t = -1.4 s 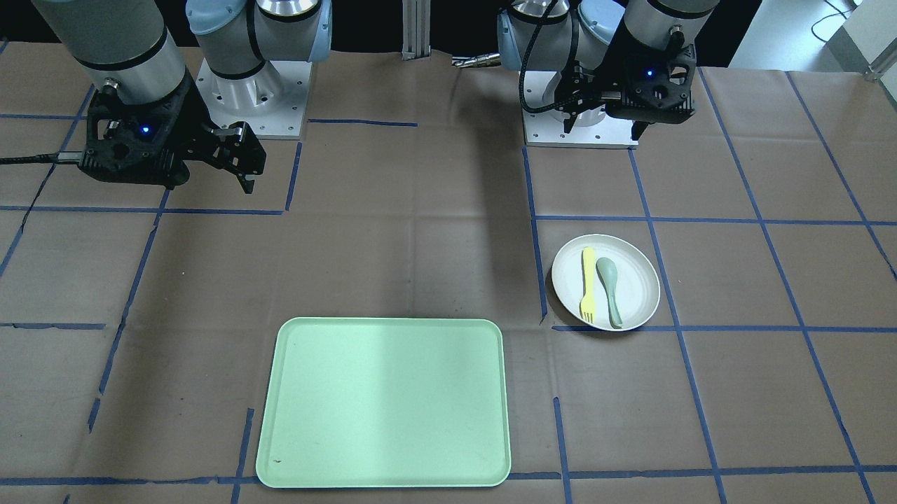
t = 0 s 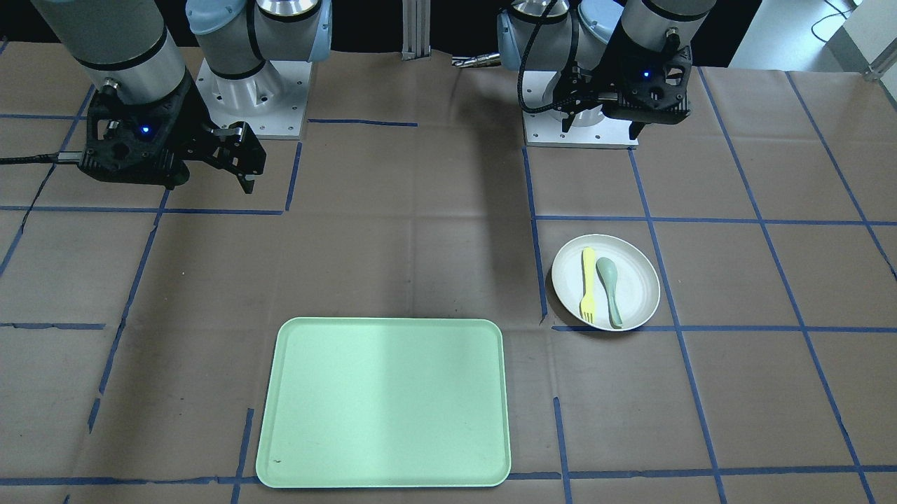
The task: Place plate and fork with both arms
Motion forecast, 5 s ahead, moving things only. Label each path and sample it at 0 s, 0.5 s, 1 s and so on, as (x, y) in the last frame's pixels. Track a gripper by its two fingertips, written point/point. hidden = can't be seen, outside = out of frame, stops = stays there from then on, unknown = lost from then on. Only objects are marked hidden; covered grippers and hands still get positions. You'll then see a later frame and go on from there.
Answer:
white round plate: (605, 283) (605, 283) (605, 283) (605, 283) (605, 283) (605, 283) (605, 283) (605, 283) (604, 284) (601, 285) (555, 314)
yellow plastic fork: (587, 284) (587, 284) (587, 284) (587, 284) (587, 284) (587, 284) (587, 284) (586, 285) (585, 286) (583, 288) (536, 316)
grey-green spoon: (610, 288) (610, 288) (610, 288) (610, 288) (610, 288) (610, 288) (610, 288) (609, 289) (608, 290) (605, 292) (560, 321)
robot's left gripper: (628, 136)/(567, 129) (639, 143)/(580, 133) (678, 170)/(625, 161) (694, 209)/(646, 201) (686, 258)/(644, 251) (680, 280)/(643, 272) (675, 289)/(641, 280) (661, 288)/(647, 285) (655, 286)/(649, 285) (653, 286)/(652, 285) (640, 288)/(638, 287)

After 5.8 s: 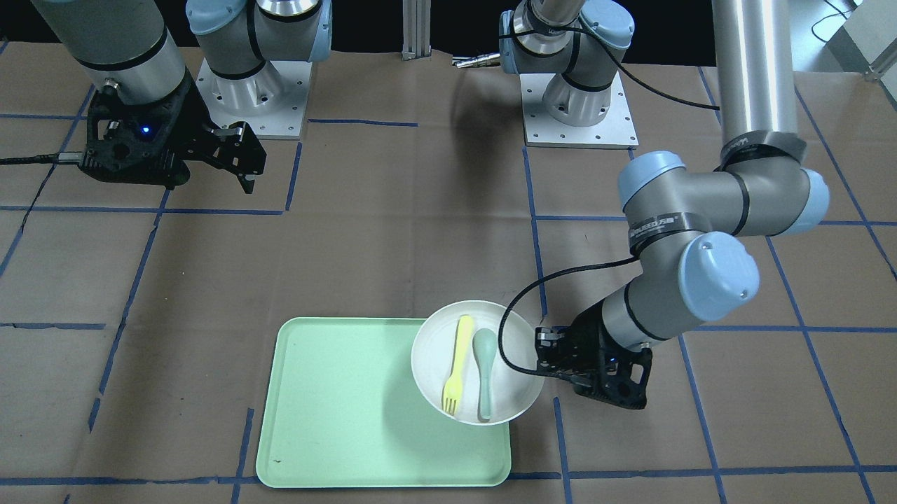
white round plate: (476, 363) (426, 395) (402, 405) (392, 403) stops
yellow plastic fork: (457, 364) (408, 397) (385, 407) (376, 405) stops
grey-green spoon: (485, 370) (435, 402) (411, 412) (401, 410) stops
robot's left gripper: (542, 367)/(540, 367) (484, 405)/(482, 405) (467, 410)/(465, 409) (456, 406)/(454, 406) (452, 402)/(447, 401) (484, 387)/(441, 378) (552, 273)/(489, 261) (585, 167)/(521, 156) (617, 126)/(558, 122) (637, 130)/(577, 130) (652, 145)/(589, 146)
robot's right gripper: (249, 189)/(178, 185) (249, 189)/(178, 185) (249, 189)/(178, 185) (249, 189)/(178, 185) (249, 189)/(178, 185) (250, 189)/(179, 185) (250, 188)/(179, 185) (251, 193)/(179, 190) (255, 215)/(181, 212) (288, 255)/(214, 252) (353, 304)/(283, 301)

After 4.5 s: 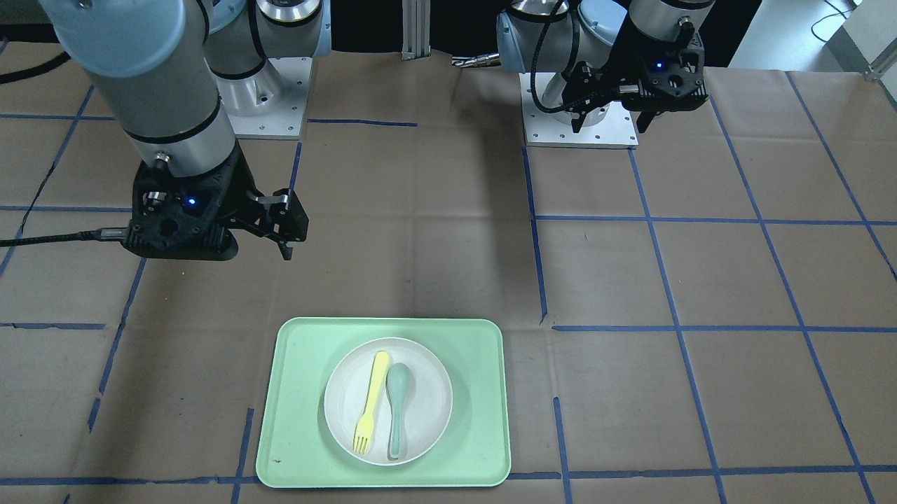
robot's left gripper: (636, 130)/(576, 129) (652, 144)/(589, 145) (646, 154)/(580, 153) stops
robot's right gripper: (286, 253)/(212, 250) (351, 302)/(281, 298) (379, 352)/(316, 348) (382, 380)/(330, 376) (372, 391)/(351, 388) (376, 397)/(356, 394) (379, 401)/(358, 398) (383, 400)/(362, 397) (382, 400)/(363, 398) (377, 402)/(369, 401) (377, 405)/(372, 405)

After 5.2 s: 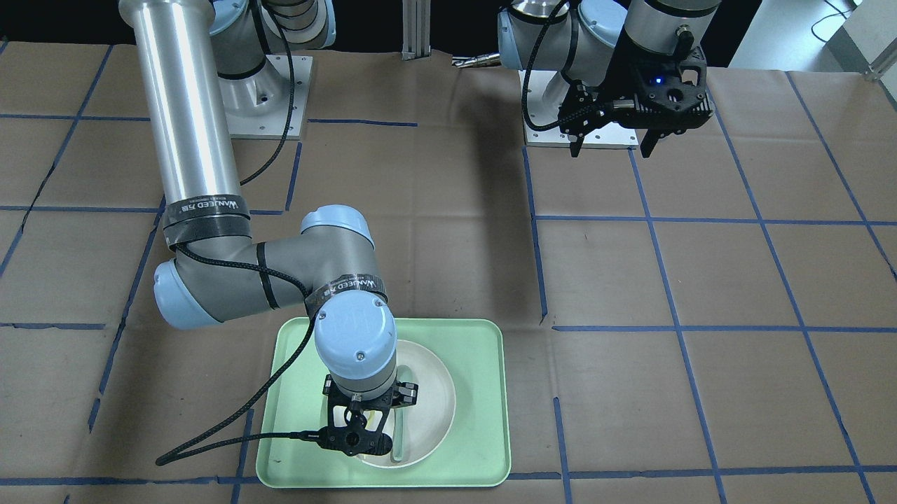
yellow plastic fork: (373, 403) (348, 402) (326, 400) (319, 400) (312, 400) (306, 401) (313, 405) (321, 409) stops
robot's right gripper: (377, 403)/(373, 403) (375, 388)/(370, 388) (334, 388)/(329, 388) (300, 397)/(296, 397) (303, 404)/(299, 404) (311, 403)/(306, 403) (316, 404)/(274, 403) (305, 374)/(242, 373) (252, 298)/(180, 299) (239, 203)/(167, 202) (238, 178)/(166, 177)

